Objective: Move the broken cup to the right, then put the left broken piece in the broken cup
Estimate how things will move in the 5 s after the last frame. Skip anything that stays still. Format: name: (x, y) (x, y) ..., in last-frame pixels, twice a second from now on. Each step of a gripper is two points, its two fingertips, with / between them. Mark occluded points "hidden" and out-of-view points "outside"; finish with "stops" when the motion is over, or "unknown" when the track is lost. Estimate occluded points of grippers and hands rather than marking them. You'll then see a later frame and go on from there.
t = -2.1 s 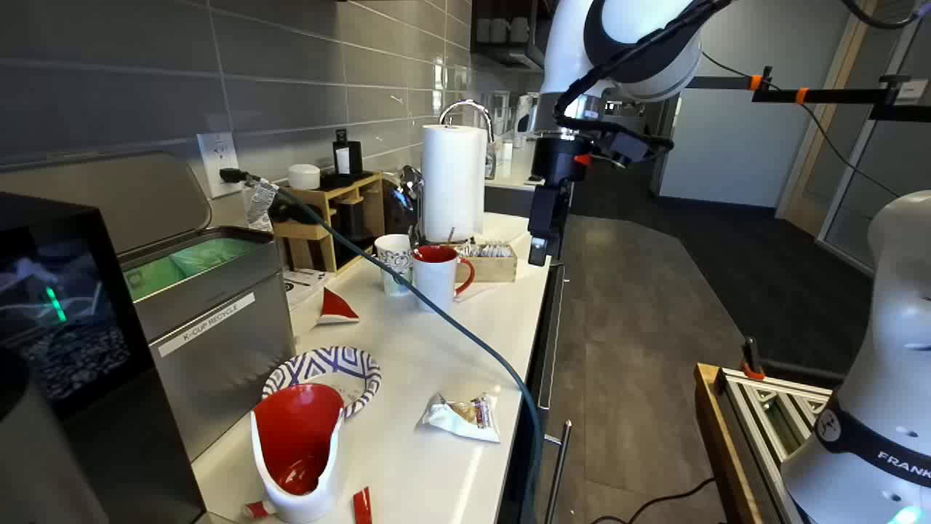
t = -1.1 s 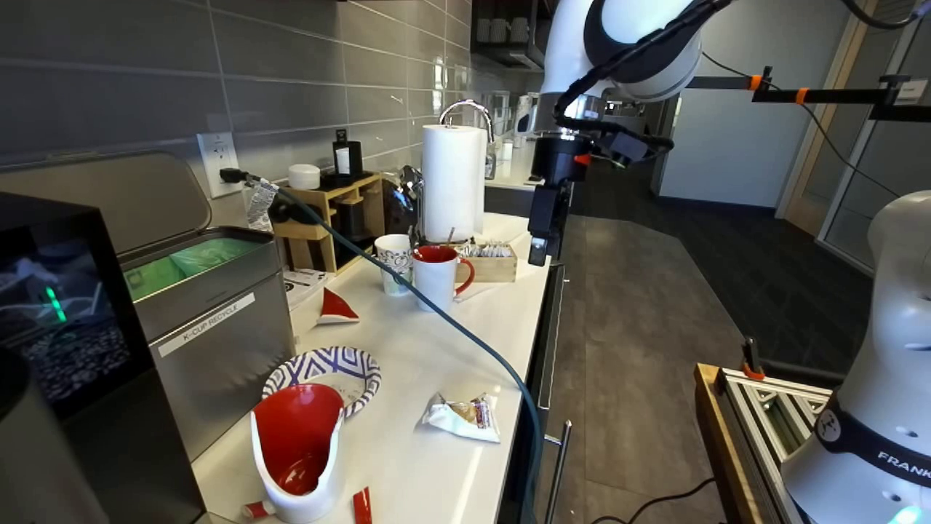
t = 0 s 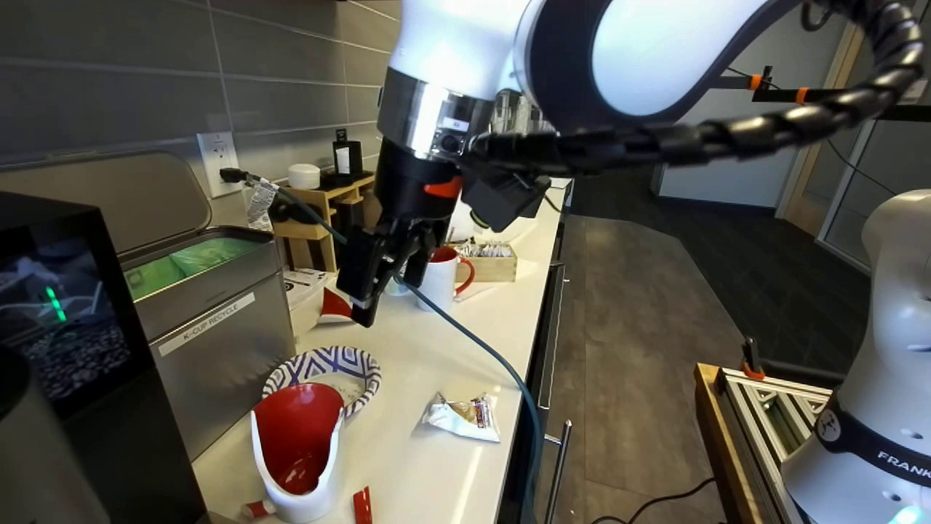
broken red and white cup: (298, 453) (298, 453) (298, 453) (298, 453) (298, 453) (298, 453) (288, 461) (278, 451) (279, 410) (313, 331) (365, 291)
gripper: (410, 284)/(365, 320) (387, 337)/(344, 387) (356, 362)/(307, 421) (347, 363)/(303, 421) (340, 365)/(300, 423) (331, 386)/(299, 441) (312, 418)/(299, 438) (307, 424)/(303, 430) (300, 374)/(295, 380) (333, 294)/(329, 297) (396, 273)/(392, 275)

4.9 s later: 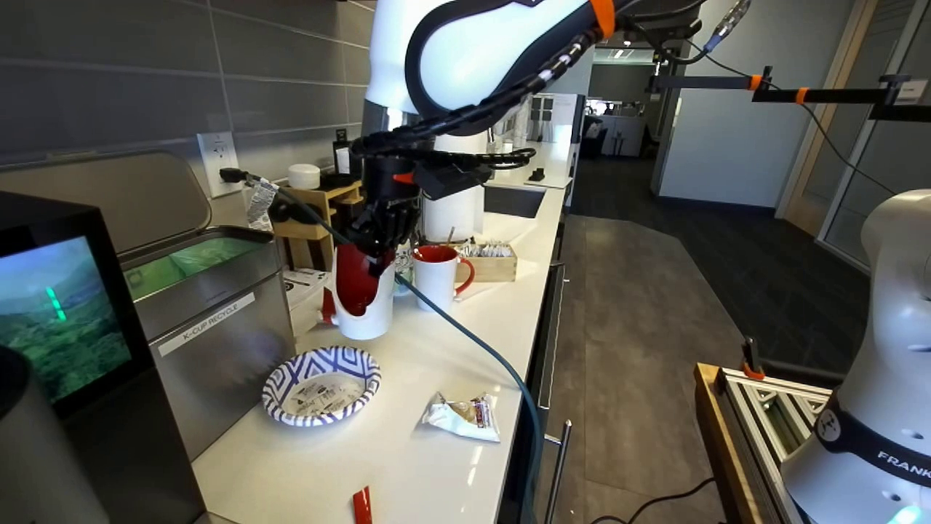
broken red and white cup: (361, 290) (377, 294) (393, 298) (393, 308) (381, 319) (379, 323) stops
gripper: (382, 273)/(378, 276) (417, 272)/(412, 274) (414, 285)/(409, 287) (417, 296)/(412, 298) (403, 307)/(398, 309) (403, 310)/(397, 311) (402, 316)/(396, 318) (409, 303)/(380, 309) (430, 264)/(382, 277) (434, 284)/(396, 313) (443, 358)/(386, 393)

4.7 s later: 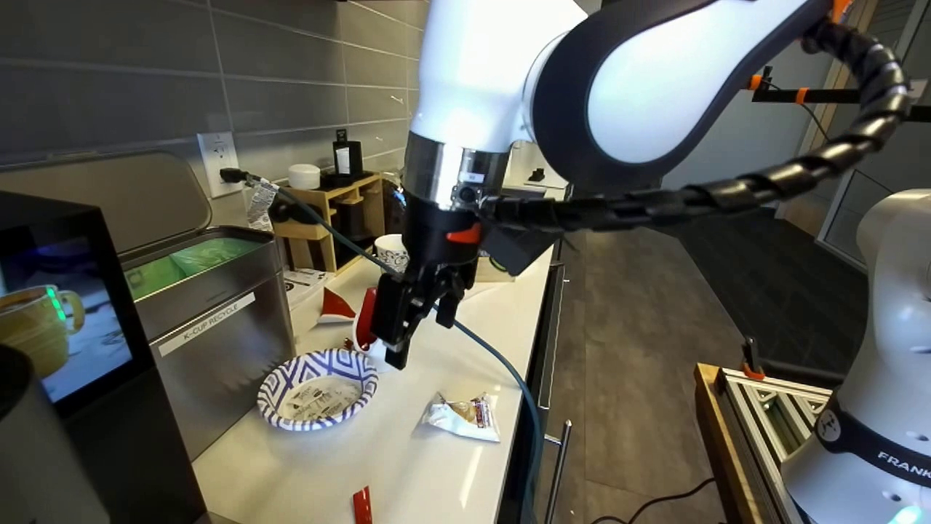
red broken handle piece: (362, 508) (362, 508) (362, 508) (362, 508) (362, 508) (358, 509) (350, 510) (336, 480) (331, 381) (355, 283) (362, 281)
gripper: (442, 325)/(398, 362) (430, 373)/(368, 406) (448, 371)/(383, 397) (450, 431)/(370, 462) (421, 474)/(336, 508) (385, 513)/outside (366, 515)/outside (349, 494)/(331, 499) (336, 390)/(318, 390) (363, 286)/(351, 285) (373, 283)/(361, 283)

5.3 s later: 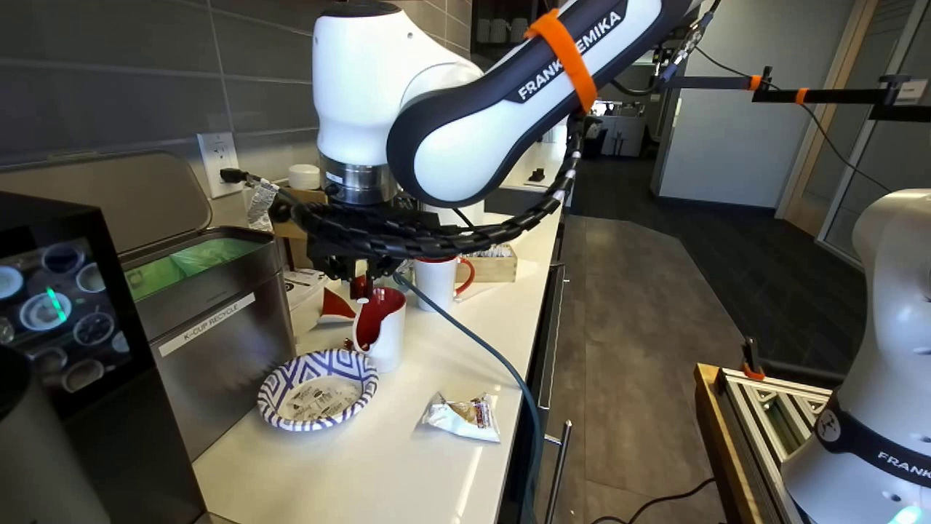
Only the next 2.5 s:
red broken handle piece: (361, 288) (367, 293) (368, 307) hidden hidden hidden
gripper: (367, 292)/(355, 293) (374, 298)/(362, 299) (375, 307)/(363, 309) (382, 313)/(371, 316) (392, 312)/(356, 320) (384, 289)/(322, 293)

